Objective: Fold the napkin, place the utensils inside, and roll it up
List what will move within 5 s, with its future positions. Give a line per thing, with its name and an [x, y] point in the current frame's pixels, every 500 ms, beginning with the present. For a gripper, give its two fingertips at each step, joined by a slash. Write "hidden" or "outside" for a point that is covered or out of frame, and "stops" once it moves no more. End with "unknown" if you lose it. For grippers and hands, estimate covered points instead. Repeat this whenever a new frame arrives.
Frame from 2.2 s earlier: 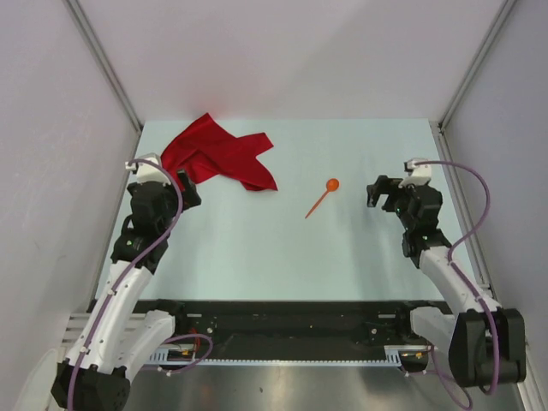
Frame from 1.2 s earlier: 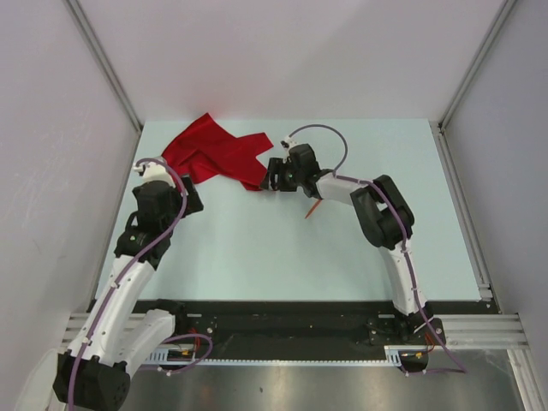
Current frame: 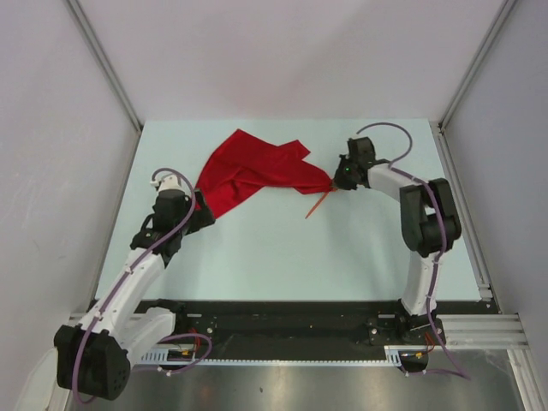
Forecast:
red cloth napkin: [257, 170] [267, 173] [267, 173] [265, 173] [265, 177] [268, 181] [269, 182] [269, 187] [265, 199] [264, 205] [264, 205]
robot's left gripper: [185, 222]/[210, 212] [208, 238]/[225, 232] [207, 237]/[220, 232] [210, 229]/[220, 225] [203, 226]/[203, 226] [189, 221]/[189, 221] [201, 226]/[213, 218] [212, 215]/[212, 215] [187, 196]/[187, 196] [190, 221]/[190, 221] [192, 222]/[192, 222]
robot's right gripper: [331, 186]/[331, 186] [339, 191]/[339, 191] [331, 193]/[331, 193] [321, 197]/[321, 197] [325, 206]/[325, 206] [341, 207]/[341, 207] [337, 214]/[337, 214] [337, 215]/[337, 215] [355, 215]/[358, 215] [345, 228]/[357, 230] [341, 238]/[350, 239]

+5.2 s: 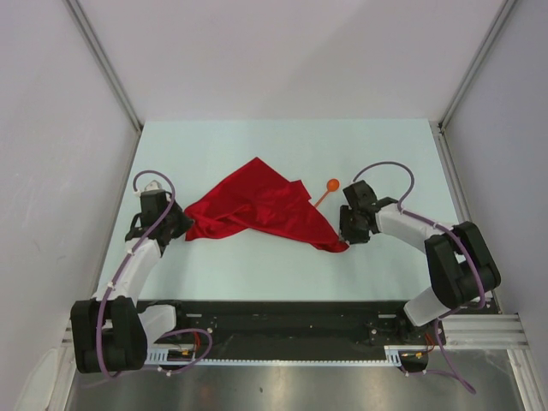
red cloth napkin: [264, 205] [264, 205] [264, 205] [264, 212] [264, 223] [264, 227] [264, 227] [264, 227] [264, 227] [264, 227] [264, 212]
robot's left gripper: [192, 222]/[192, 222] [192, 221]/[192, 221] [193, 221]/[193, 221] [187, 218]/[187, 218] [180, 239]/[191, 229] [210, 189]/[226, 183] [240, 171]/[252, 173] [241, 176]/[251, 179] [246, 174]/[255, 177] [254, 178]/[254, 178] [249, 177]/[249, 177]
robot's right gripper: [340, 241]/[350, 242] [342, 244]/[353, 245] [341, 247]/[350, 248] [347, 246]/[347, 246] [365, 240]/[365, 240] [366, 237]/[366, 237] [365, 236]/[365, 236] [363, 237]/[363, 237] [362, 236]/[362, 236] [362, 235]/[362, 235] [363, 221]/[363, 221]

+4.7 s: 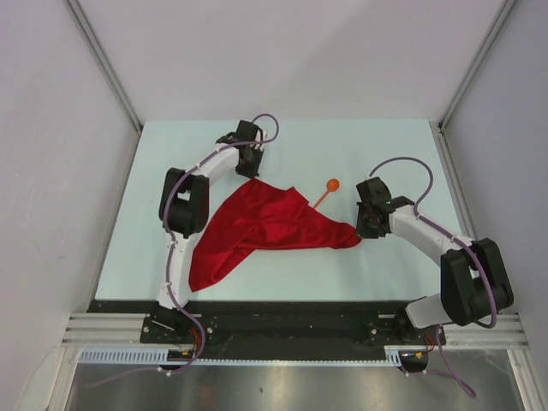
red cloth napkin: [264, 228] [265, 189] [264, 160] [244, 164] [159, 241] [179, 226] [201, 222] [220, 222] stops
orange plastic spoon: [324, 196] [329, 198] [333, 200] stops
robot's left gripper: [254, 178]/[254, 178] [235, 134]/[235, 134] [152, 85]/[152, 85] [75, 109]/[75, 109] [160, 117]/[160, 117] [190, 129]/[190, 129] [221, 125]/[221, 125] [242, 129]/[242, 129] [241, 126]/[241, 126] [240, 124]/[240, 124] [239, 121]/[239, 121]
robot's right gripper: [362, 236]/[362, 236] [364, 181]/[364, 181] [375, 111]/[375, 111] [404, 89]/[404, 89] [330, 115]/[330, 115] [284, 192]/[293, 189] [251, 203]/[263, 197] [249, 158]/[262, 152] [239, 220]/[250, 215] [234, 214]/[245, 209] [231, 218]/[240, 214]

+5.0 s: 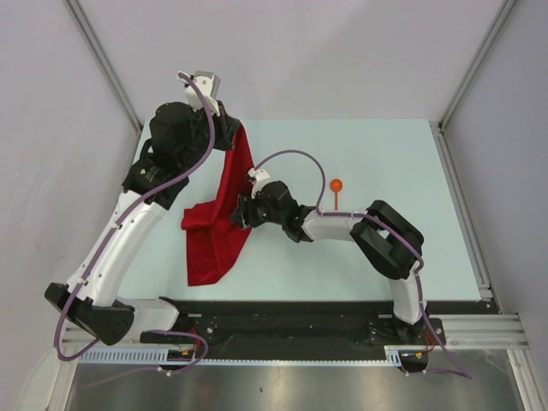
red cloth napkin: [220, 218] [220, 217] [217, 210] [192, 211] [163, 214] [221, 218] [266, 214] stops
robot's left gripper: [239, 121]/[239, 121] [237, 120]/[237, 120] [200, 113]/[200, 113] [139, 102]/[139, 102] [52, 130]/[52, 130] [140, 105]/[140, 105] [200, 133]/[206, 134] [176, 134]/[204, 130] [178, 222]/[201, 209] [189, 254]/[206, 238] [204, 246]/[204, 246]
robot's right gripper: [231, 218]/[241, 214] [226, 210]/[231, 207] [240, 208]/[240, 208] [266, 189]/[266, 189] [281, 199]/[281, 199] [313, 120]/[313, 120] [301, 147]/[301, 147] [275, 153]/[296, 141] [237, 245]/[255, 234] [246, 240]/[266, 233] [249, 236]/[269, 230]

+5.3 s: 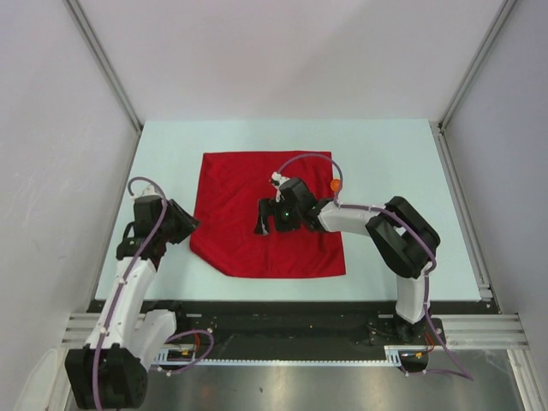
red cloth napkin: [267, 216] [267, 216] [268, 215] [272, 212] [275, 211] [275, 211] [275, 211] [275, 210] [276, 209] [277, 208] [280, 205]
robot's left gripper: [193, 227]/[199, 222] [186, 244]/[205, 230] [198, 256]/[210, 244] [223, 227]/[224, 226] [223, 204]/[241, 193] [168, 188]/[192, 176] [160, 197]/[185, 186] stops
robot's right gripper: [256, 232]/[277, 228] [256, 228]/[277, 225] [258, 229]/[279, 227] [261, 224]/[283, 220] [265, 226]/[287, 218] [223, 241]/[234, 229] [219, 238]/[226, 229] [221, 236]/[224, 232] [230, 226]/[230, 226] [236, 208]/[236, 208] [255, 192]/[255, 192]

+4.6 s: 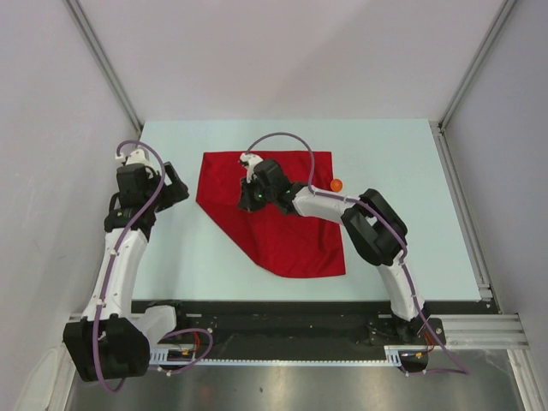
red cloth napkin: [277, 208] [280, 205] [284, 201] [287, 197] [290, 194] [293, 192] stops
robot's right gripper: [239, 206]/[239, 206] [259, 190]/[259, 190] [289, 176]/[289, 176] [309, 166]/[309, 166] [319, 158]/[319, 158] [327, 154]/[327, 154] [329, 153]/[329, 153] [327, 152]/[334, 152] [343, 148]/[355, 150] [345, 193]/[353, 194] [341, 197]/[349, 197]

